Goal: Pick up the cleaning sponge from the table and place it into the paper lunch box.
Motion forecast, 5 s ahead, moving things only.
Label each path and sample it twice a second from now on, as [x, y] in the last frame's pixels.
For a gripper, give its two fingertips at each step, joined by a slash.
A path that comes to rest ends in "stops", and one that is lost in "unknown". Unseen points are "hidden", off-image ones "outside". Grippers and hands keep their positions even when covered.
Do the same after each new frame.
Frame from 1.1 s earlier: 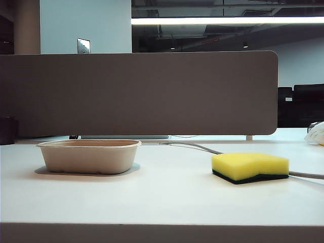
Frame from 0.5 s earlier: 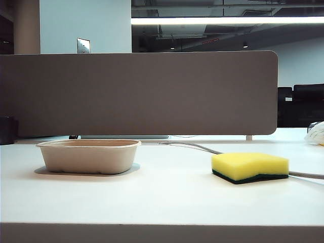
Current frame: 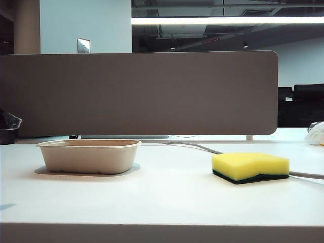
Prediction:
yellow and green sponge: [250, 168] [250, 168] [251, 168] [227, 162] [165, 140] [103, 118] [100, 127] [92, 133] [87, 135] stops
robot's left gripper: [19, 125]/[19, 125] [19, 125]/[19, 125] [19, 125]/[19, 125] [19, 125]/[19, 125] [19, 125]/[19, 125] [19, 125]/[19, 125] [19, 125]/[19, 125] [19, 125]/[19, 125] [19, 124]/[19, 124] outside outside
robot's right gripper: outside [217, 65]/[254, 95] [214, 171]/[257, 175] [219, 168]/[222, 169] [109, 92]/[112, 94] [88, 112]/[100, 119] [85, 109]/[105, 118] [77, 94]/[114, 114] [98, 92]/[100, 93] outside outside

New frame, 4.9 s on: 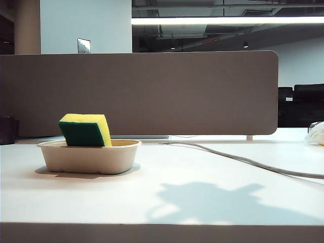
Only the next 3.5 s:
robot's right gripper: outside [200, 42]/[203, 42] [226, 32]/[228, 32] [297, 18]/[299, 18] outside outside stops

